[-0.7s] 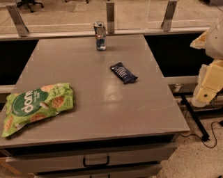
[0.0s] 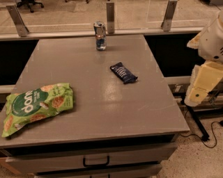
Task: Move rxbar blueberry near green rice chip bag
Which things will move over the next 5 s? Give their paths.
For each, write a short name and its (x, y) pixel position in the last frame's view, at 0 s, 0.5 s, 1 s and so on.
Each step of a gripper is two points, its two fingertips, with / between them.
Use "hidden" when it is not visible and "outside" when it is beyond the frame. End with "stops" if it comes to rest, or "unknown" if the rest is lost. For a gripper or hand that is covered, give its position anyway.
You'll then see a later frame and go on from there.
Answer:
robot gripper with yellow fingers: (189, 104)/(187, 45) (175, 103)/(187, 50) (162, 102)/(187, 55) (168, 104)/(194, 55) (174, 105)/(202, 55) (161, 107)/(189, 63) (141, 106)/(169, 66) (117, 102)/(146, 67) (111, 99)/(140, 66) (112, 95)/(142, 63) (112, 93)/(141, 61)

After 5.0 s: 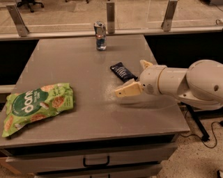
dark blue rxbar blueberry bar: (124, 73) (124, 73) (124, 73) (124, 73) (123, 73) (122, 74) (110, 76) (98, 79) (92, 83) (85, 90) (84, 96)
robot gripper with yellow fingers: (112, 93)/(141, 61) (114, 91)/(143, 61) (115, 89)/(145, 60) (119, 84)/(138, 66) (123, 80)/(131, 71) (124, 76)/(126, 73) (113, 74)/(115, 71) (102, 74)/(103, 72) (97, 78)/(98, 74) (90, 84)/(92, 81) (88, 90)/(90, 87)

